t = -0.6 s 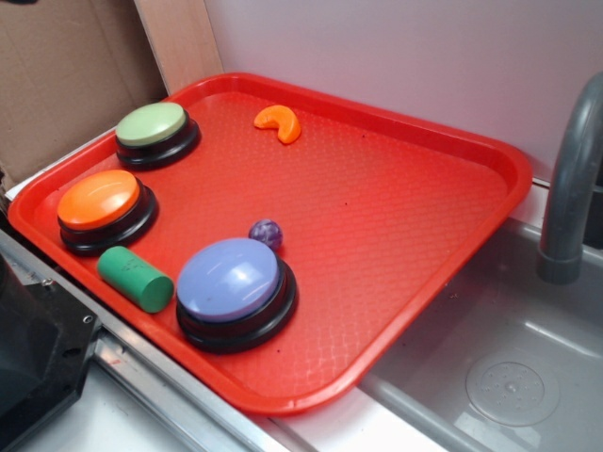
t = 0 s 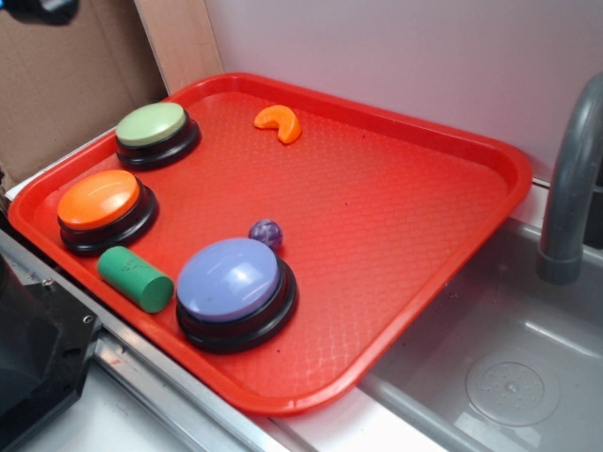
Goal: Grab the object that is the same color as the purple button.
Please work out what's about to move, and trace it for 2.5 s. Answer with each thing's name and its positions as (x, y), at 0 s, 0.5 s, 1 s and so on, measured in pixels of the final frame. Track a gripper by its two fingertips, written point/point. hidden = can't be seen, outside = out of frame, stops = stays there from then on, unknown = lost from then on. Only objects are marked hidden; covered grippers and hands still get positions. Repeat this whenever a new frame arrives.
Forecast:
robot's right gripper: (4, 15)/(58, 23) (82, 86)/(163, 80) (170, 167)/(247, 163) (209, 203)/(285, 201) (242, 235)/(316, 235) (250, 247)/(320, 249)

